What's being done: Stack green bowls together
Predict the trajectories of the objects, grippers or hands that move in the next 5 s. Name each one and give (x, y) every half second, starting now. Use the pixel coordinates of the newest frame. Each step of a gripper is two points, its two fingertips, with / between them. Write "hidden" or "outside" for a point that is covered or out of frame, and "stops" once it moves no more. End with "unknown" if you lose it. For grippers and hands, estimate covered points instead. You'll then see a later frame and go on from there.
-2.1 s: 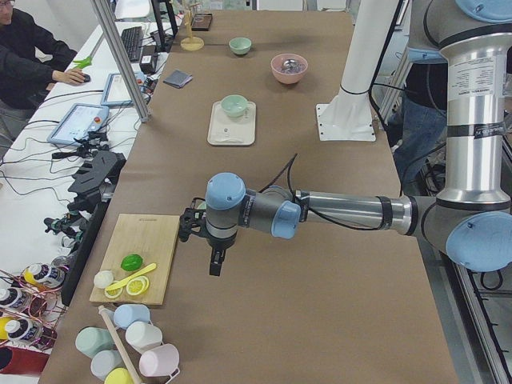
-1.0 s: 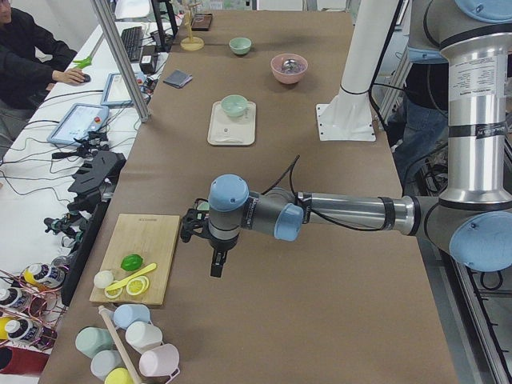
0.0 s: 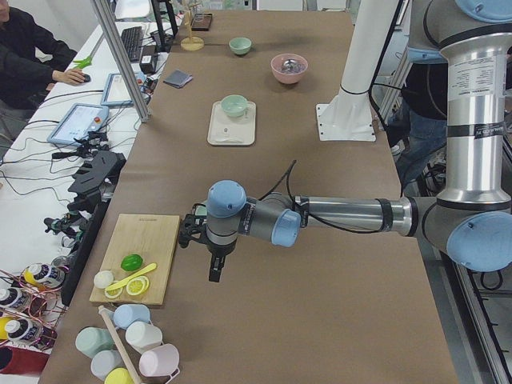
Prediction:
green bowl: (213, 216) (213, 216) (213, 216) (213, 216) (213, 216) (213, 216) (211, 201) (208, 171) (207, 147) (207, 138) (208, 129)
robot's left gripper: (216, 277)/(222, 250) (211, 275)/(218, 248) (208, 269)/(217, 242) (203, 241)/(209, 218) (200, 241)/(204, 220) (204, 232)/(206, 222) (216, 208)/(216, 207) (210, 182)/(211, 181) (208, 155)/(208, 154) (208, 146)/(208, 145) (209, 141)/(209, 140)
robot's right gripper: (247, 6)/(247, 0) (246, 6)/(247, 0) (247, 9)/(247, 2) (245, 13)/(245, 6) (242, 14)/(242, 7) (240, 15)/(240, 8) (240, 16)/(240, 9) (240, 20)/(240, 13) (239, 33)/(239, 26) (240, 41)/(240, 34) (240, 42)/(240, 41)

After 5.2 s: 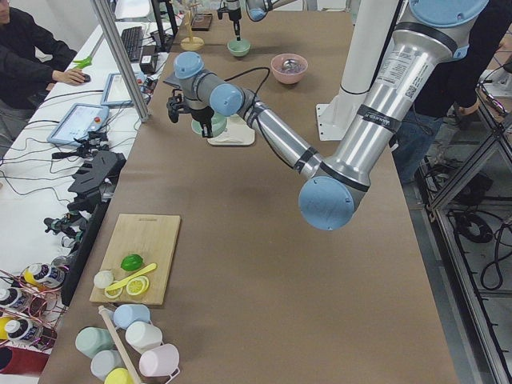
green bowl: (209, 125) (222, 113) (228, 107) (231, 103) stops
green bowl: (238, 47) (231, 41) (228, 38) (227, 37) (226, 37) (225, 36) (225, 36) (223, 40) (222, 44) hidden hidden
robot's left gripper: (210, 138)/(210, 137) (222, 125)/(222, 124) (229, 114)/(228, 114) (228, 106)/(228, 106) (235, 108)/(235, 108) (238, 109)/(238, 109) (237, 110)/(237, 109) (232, 112)/(231, 106) (223, 117)/(221, 102) (216, 124)/(215, 108) (215, 126)/(214, 109)
robot's right gripper: (239, 41)/(239, 41) (233, 36)/(233, 36) (228, 33)/(228, 33) (228, 33)/(228, 32) (227, 32)/(227, 32) (227, 32)/(227, 32) (227, 32)/(227, 32) (226, 32)/(227, 31) (225, 38)/(225, 38) (229, 64)/(229, 64) (235, 80)/(235, 79)

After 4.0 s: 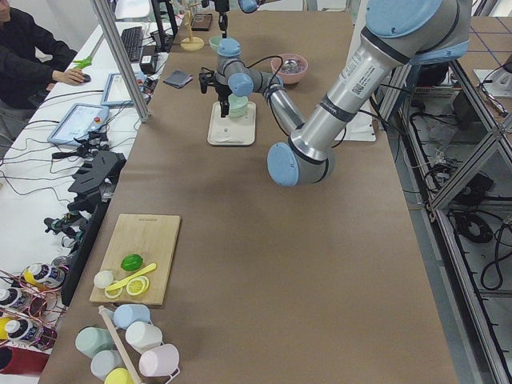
green bowl: (222, 44) hidden hidden hidden hidden hidden hidden hidden hidden hidden (234, 98)
robot's left gripper: (223, 117)/(221, 102) (216, 124)/(215, 108) (215, 126)/(214, 109) (215, 127)/(214, 110) (215, 127)/(214, 110) (215, 128)/(213, 111) (214, 128)/(212, 111) (208, 138)/(208, 121) (195, 185)/(201, 165) (194, 231)/(204, 207) (207, 254)/(217, 228)
robot's right gripper: (225, 38)/(225, 38) (229, 64)/(229, 64) (235, 80)/(235, 79) (234, 85)/(234, 85) (235, 88)/(235, 88) (235, 90)/(236, 90) (232, 90)/(233, 84) (219, 60)/(223, 55) (224, 31)/(224, 23) (244, 4)/outside (259, 4)/outside

